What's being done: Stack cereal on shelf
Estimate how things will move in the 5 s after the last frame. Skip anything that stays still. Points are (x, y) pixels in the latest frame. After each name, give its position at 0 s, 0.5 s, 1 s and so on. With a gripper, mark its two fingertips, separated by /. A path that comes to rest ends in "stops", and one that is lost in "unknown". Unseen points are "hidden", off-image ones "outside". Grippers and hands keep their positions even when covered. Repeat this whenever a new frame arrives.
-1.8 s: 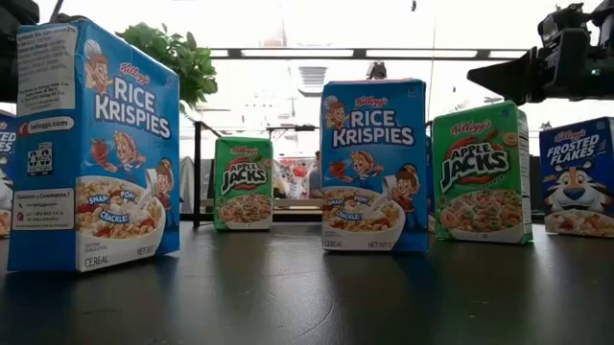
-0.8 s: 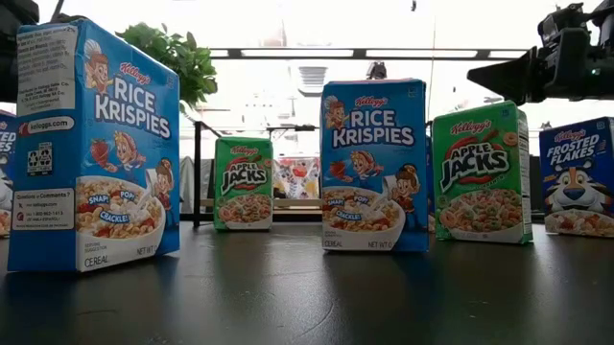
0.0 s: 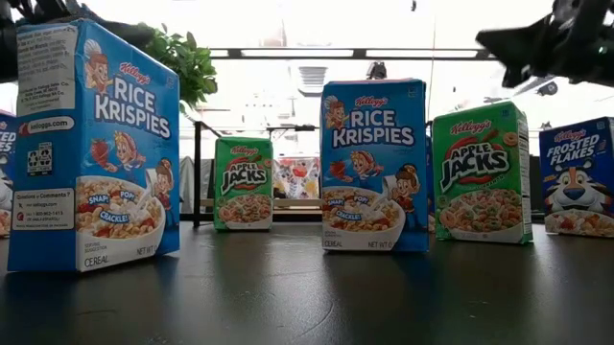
green Apple Jacks box: (244, 183) (244, 183) (244, 183) (244, 183) (244, 183) (244, 183) (244, 183) (267, 145) (276, 133) (279, 145) (277, 167)
robot's left gripper: (157, 34)/(157, 34) (192, 20)/(192, 20) (235, 83)/(235, 83) (240, 109)/(240, 109) (253, 117)/(251, 113) (252, 144)/(248, 140) (250, 155)/(246, 154) (269, 125)/(265, 125) (280, 97)/(278, 98) (281, 132)/(281, 133) (276, 147)/(276, 149)
robot's right gripper: (465, 54)/(465, 55) (461, 24)/(461, 24) (435, 16)/(435, 17) (411, 6)/(411, 7) outside (405, 6)/(405, 7) stops

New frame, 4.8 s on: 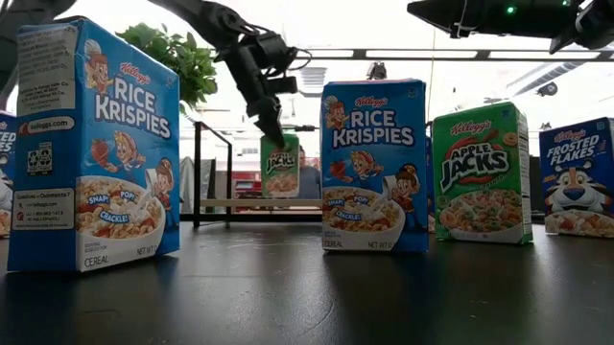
green Apple Jacks box: (280, 166) (272, 170) (272, 171) (272, 171) (271, 172) (261, 172) stops
robot's left gripper: (281, 144)/(281, 145) (276, 147)/(275, 149) (277, 134)/(275, 136) (283, 134)/(283, 134) (277, 143)/(277, 144) (267, 146)/(267, 146) (263, 139)/(263, 139) (268, 136)/(268, 136) (270, 150)/(270, 150) (273, 148)/(273, 148) (277, 135)/(277, 135)

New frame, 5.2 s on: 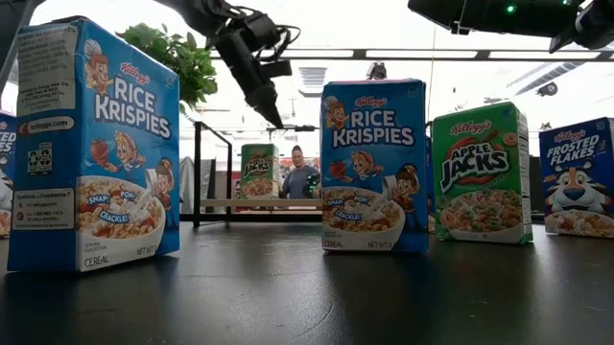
robot's left gripper: (279, 126)/(279, 126) (273, 141)/(273, 141) (273, 141)/(273, 141) (272, 128)/(272, 128) (267, 153)/(267, 153) (268, 151)/(268, 151) (271, 155)/(271, 155) (274, 151)/(274, 151) (296, 90)/(296, 90) (269, 53)/(269, 53) (261, 50)/(261, 50)
robot's right gripper: (405, 6)/(405, 7) (405, 6)/(405, 7) (405, 6)/(405, 7) (405, 6)/(405, 7) (405, 7)/(405, 7) (405, 7)/(405, 7) (405, 7)/(405, 7) (404, 8)/(404, 8) (403, 57)/(402, 57) (378, 65)/(377, 66) (404, 104)/(404, 105)

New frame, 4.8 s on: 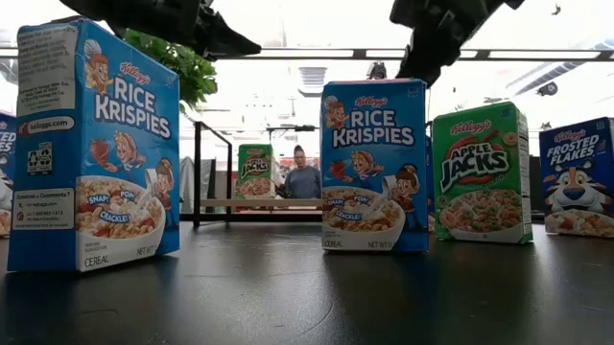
blue Frosted Flakes box: (414, 183) (414, 183) (414, 183) (414, 183) (373, 171) (332, 160) (315, 166) (313, 171) stops
robot's right gripper: (393, 92)/(392, 92) (404, 127)/(399, 132) (411, 144)/(405, 148) (408, 148)/(405, 150) (363, 101)/(363, 105) (323, 122)/(323, 123) (319, 147)/(319, 147) (319, 149)/(319, 150) (319, 142)/(320, 143) (312, 129)/(312, 132) (326, 164)/(326, 164)

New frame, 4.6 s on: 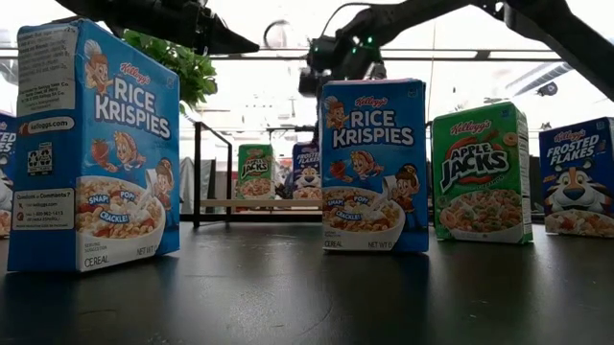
green Apple Jacks box: (482, 173) (482, 173) (482, 173) (482, 173) (482, 173) (482, 173) (482, 173) (482, 173) (482, 173) (479, 172) (434, 147)
robot's right gripper: (315, 145)/(315, 145) (327, 164)/(327, 164) (326, 161)/(326, 161) (332, 108)/(332, 108) (367, 80)/(367, 80) (445, 88)/(455, 107) (466, 84)/(482, 101) (470, 89)/(482, 103) (475, 122)/(484, 128) (471, 125)/(477, 129) (459, 101)/(462, 105)

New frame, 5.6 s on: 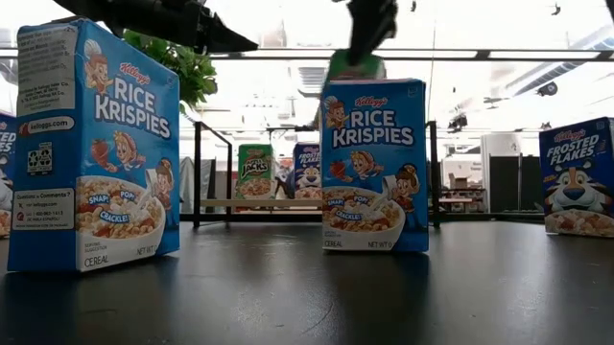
green Apple Jacks box: (347, 96) (295, 149) (288, 163) (284, 165) (283, 166) (275, 165) (260, 166) (254, 168) stops
robot's right gripper: (350, 67)/(353, 70) (302, 124)/(303, 125) (293, 141)/(294, 141) (291, 138)/(294, 138) (318, 124)/(318, 126) (303, 159)/(303, 159) (277, 147)/(277, 147) (275, 149)/(276, 149) (271, 146)/(271, 146) (277, 142)/(277, 142) (263, 149)/(264, 149)

